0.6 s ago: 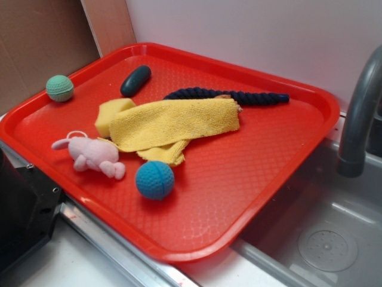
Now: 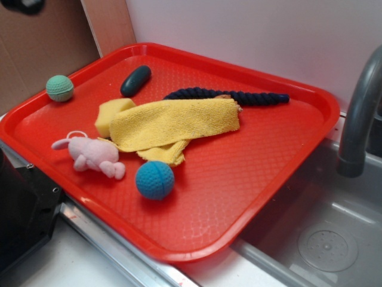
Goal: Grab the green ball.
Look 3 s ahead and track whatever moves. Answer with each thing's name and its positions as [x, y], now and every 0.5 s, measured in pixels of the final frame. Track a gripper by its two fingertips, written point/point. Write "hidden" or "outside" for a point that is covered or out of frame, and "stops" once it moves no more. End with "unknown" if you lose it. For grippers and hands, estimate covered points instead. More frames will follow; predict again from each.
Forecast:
green ball: [60, 88] [60, 88] [60, 88] [61, 88] [62, 87] [62, 45] [62, 4]
robot's right gripper: outside/[32, 19] [14, 36]/[60, 33] [23, 57]/[66, 49] [38, 84]/[78, 76] [42, 100]/[76, 93] [46, 80]/[70, 77] [62, 8]/[88, 9]

